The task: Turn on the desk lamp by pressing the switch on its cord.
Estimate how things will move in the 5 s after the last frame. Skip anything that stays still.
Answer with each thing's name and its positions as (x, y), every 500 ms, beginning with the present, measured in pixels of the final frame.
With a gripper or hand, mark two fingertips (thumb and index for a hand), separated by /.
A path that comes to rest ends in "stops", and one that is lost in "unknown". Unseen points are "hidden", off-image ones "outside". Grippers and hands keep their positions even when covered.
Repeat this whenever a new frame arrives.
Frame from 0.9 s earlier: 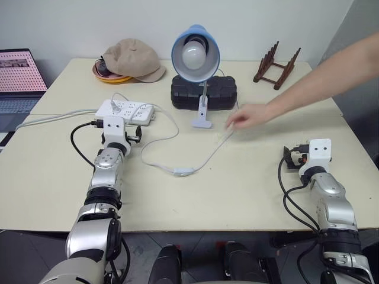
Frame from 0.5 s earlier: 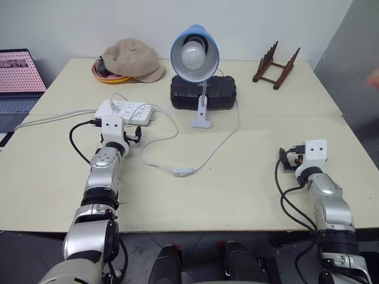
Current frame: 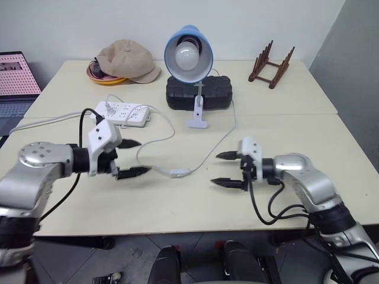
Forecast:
white inline cord switch: (180, 173) (180, 173) (181, 169) (188, 149) (202, 148) (210, 157) (211, 158) (211, 156) (211, 151) (214, 151) (216, 153)
left gripper: (142, 144)/(152, 169) (144, 162)/(149, 191) (147, 161)/(152, 189) (155, 157)/(162, 179) (185, 150)/(193, 165) (205, 151)/(213, 163) (208, 155)/(212, 162) (208, 154)/(212, 160) (188, 143)/(196, 161) (175, 140)/(184, 166) (173, 142)/(181, 169)
right gripper: (210, 180)/(216, 156) (192, 182)/(192, 159) (182, 178)/(182, 160) (190, 159)/(191, 149) (205, 161)/(208, 153) (213, 170)/(216, 162) (214, 172)/(217, 164) (213, 170)/(217, 162) (214, 161)/(218, 154) (218, 161)/(221, 150) (226, 166)/(229, 150)
human hand: outside outside (348, 131)/(355, 133) (353, 138)/(359, 142) outside outside outside (355, 140)/(359, 144) (361, 149)/(366, 150) outside outside

